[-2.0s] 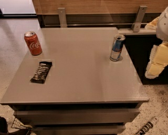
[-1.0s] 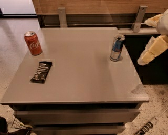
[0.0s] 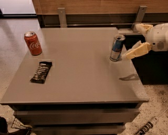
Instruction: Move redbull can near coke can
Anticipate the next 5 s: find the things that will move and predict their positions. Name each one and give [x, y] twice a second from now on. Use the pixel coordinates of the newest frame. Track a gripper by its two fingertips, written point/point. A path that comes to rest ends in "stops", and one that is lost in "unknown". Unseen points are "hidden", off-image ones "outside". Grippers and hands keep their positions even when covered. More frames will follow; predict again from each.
blue and silver Red Bull can: [117, 48] [117, 48] [117, 48] [117, 48] [117, 48] [117, 48] [116, 48] [115, 45] [112, 37] [93, 25] [71, 25]
robot gripper: [123, 57]/[136, 26] [115, 58]/[132, 29] [111, 57]/[127, 32] [109, 57]/[123, 35] [107, 57]/[119, 39] [107, 51]/[115, 43] [108, 49]/[113, 44] [107, 46]/[112, 42] [104, 39]/[109, 34] [84, 27]/[89, 21] [62, 27]/[67, 21]

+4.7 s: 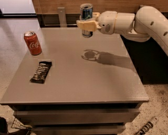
blue and silver Red Bull can: [87, 21] [64, 26] [52, 31] [47, 35] [44, 40] [42, 45] [47, 47] [54, 47] [55, 47] stops
robot gripper: [77, 23]/[82, 17] [54, 28]/[59, 23] [43, 33]/[48, 28] [38, 38]/[43, 32] [36, 42]/[41, 36] [33, 47]/[38, 41] [38, 50]/[43, 43] [46, 51]/[50, 44] [47, 50]/[51, 44] stops

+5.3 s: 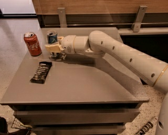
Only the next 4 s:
blue and silver Red Bull can: [54, 44] [49, 36] [48, 33] [47, 33] [45, 35] [43, 40] [41, 45] [42, 47] [42, 47]
robot gripper: [45, 47]/[50, 41] [41, 38]/[47, 33] [39, 34]/[45, 30] [38, 35]/[43, 30] [36, 38]/[41, 32] [34, 43]/[39, 37] [33, 48]/[37, 42] [34, 51]/[38, 44] [34, 51]/[38, 44]

